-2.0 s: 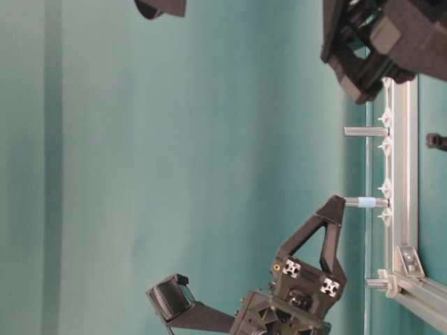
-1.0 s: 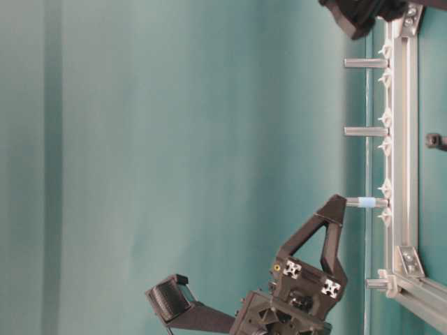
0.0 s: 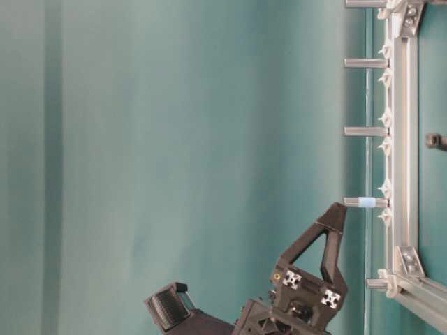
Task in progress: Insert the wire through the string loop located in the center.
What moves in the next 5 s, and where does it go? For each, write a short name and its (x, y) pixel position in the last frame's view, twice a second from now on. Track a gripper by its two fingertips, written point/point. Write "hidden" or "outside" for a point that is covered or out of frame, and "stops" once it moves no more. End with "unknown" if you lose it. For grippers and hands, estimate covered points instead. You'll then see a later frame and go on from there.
left gripper: (339, 203)/(342, 204) (339, 203)/(342, 204) (339, 203)/(342, 204) (339, 203)/(342, 204) (339, 203)/(342, 204) (339, 203)/(342, 204) (340, 202)/(343, 203) (341, 200)/(345, 201) (376, 202)/(381, 204) (407, 205)/(414, 208) (423, 209)/(431, 213)

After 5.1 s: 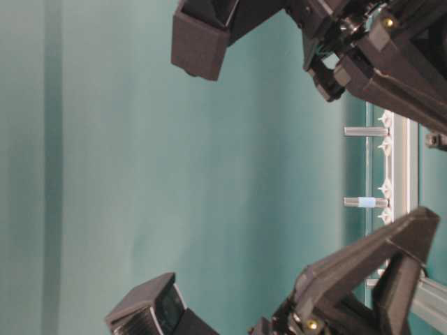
black wire: hidden hidden hidden hidden hidden hidden hidden hidden hidden (437, 285) (439, 307)
left gripper: (425, 209)/(433, 214) (438, 201)/(446, 223) (446, 200)/(446, 220) (446, 187)/(446, 199) (446, 184)/(446, 189) (446, 182)/(446, 187) (446, 182)/(446, 187) outside outside outside outside

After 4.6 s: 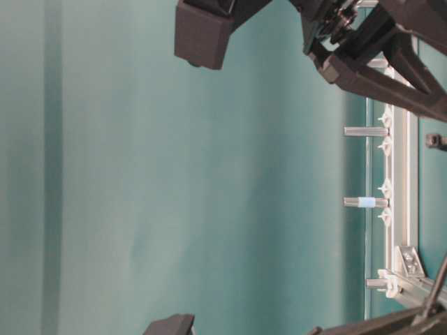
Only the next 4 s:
black zip tie loop: (437, 142) (439, 150) (441, 151) (443, 147) (439, 144) stops
black wire: (437, 288) (440, 311) hidden hidden hidden hidden hidden hidden hidden
right gripper: (446, 117)/(446, 85) (446, 116)/(446, 84) (446, 115)/(446, 84) (446, 115)/(446, 84) (446, 115)/(446, 84) (446, 115)/(446, 83) (423, 108)/(446, 74) (392, 87)/(423, 51) (362, 66)/(401, 30)

